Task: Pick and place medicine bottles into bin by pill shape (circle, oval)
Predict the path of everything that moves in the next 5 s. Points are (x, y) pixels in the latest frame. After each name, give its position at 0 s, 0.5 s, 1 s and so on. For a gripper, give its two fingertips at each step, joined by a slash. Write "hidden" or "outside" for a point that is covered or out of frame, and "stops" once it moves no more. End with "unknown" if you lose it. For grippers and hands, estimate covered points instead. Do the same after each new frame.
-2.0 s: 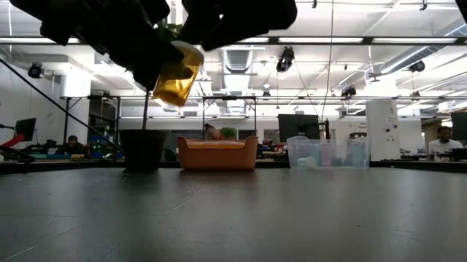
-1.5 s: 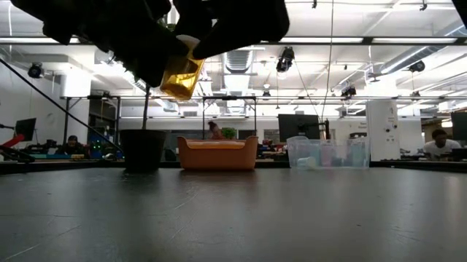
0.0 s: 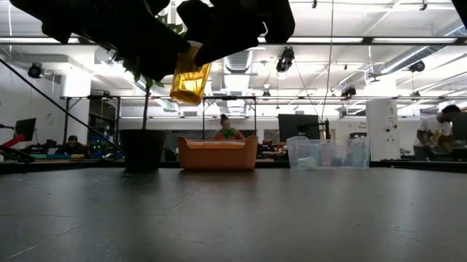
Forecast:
amber medicine bottle with white cap: (192, 73) (212, 87) (229, 99) (243, 106) (242, 124) (241, 143) hidden hidden hidden hidden hidden
left gripper: (190, 47)/(195, 68) (185, 42)/(186, 55) (181, 36)/(180, 42) (180, 25)/(178, 28) (180, 25)/(178, 28) (180, 25)/(178, 28) (180, 28)/(178, 30) (176, 30)/(174, 33) (167, 31)/(166, 35) (152, 35)/(151, 39) (136, 44)/(135, 47)
right gripper: (196, 64)/(185, 48) (215, 80)/(200, 70) (229, 93)/(218, 88) (239, 103)/(242, 100) (240, 121)/(242, 118) (240, 139)/(243, 136) (245, 127)/(245, 125) (258, 102)/(255, 99) (282, 70)/(279, 67) (314, 54)/(312, 51) (335, 46)/(333, 43)

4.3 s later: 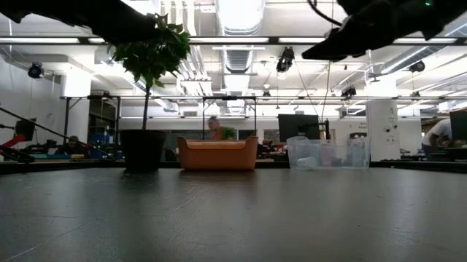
left gripper: (160, 32)/(158, 36) (141, 40)/(139, 44) (128, 49)/(128, 52) (117, 47)/(116, 49) (119, 54)/(118, 57) (121, 58)/(120, 61) (122, 64)/(121, 67) (123, 71)/(122, 74) (124, 76)/(124, 79) (125, 79)/(125, 82) (125, 80)/(125, 83)
right gripper: (304, 58)/(301, 55) (329, 48)/(327, 45) (344, 43)/(341, 39) (360, 31)/(359, 28) (366, 44)/(364, 40) (362, 68)/(360, 65) stops

